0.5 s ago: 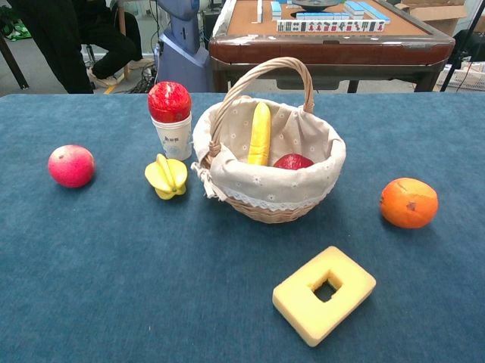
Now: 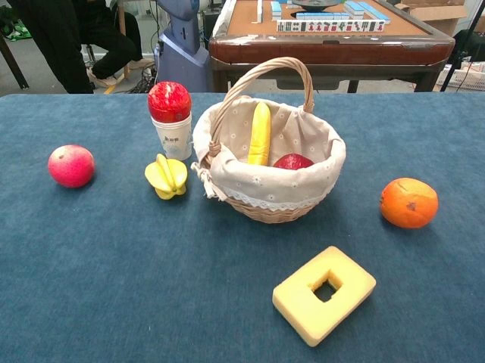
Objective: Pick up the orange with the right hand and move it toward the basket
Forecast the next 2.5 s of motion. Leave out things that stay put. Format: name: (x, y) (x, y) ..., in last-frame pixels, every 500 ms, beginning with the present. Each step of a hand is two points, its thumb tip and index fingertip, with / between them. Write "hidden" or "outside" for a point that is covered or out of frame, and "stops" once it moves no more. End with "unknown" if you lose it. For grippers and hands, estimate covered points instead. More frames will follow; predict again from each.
orange: (408, 203) (408, 203) (408, 203) (407, 200) (391, 148) (359, 119)
robot hand: outside outside (455, 226)/(399, 145) (414, 222)/(380, 180) (399, 172)/(364, 125) (368, 144)/(333, 93)

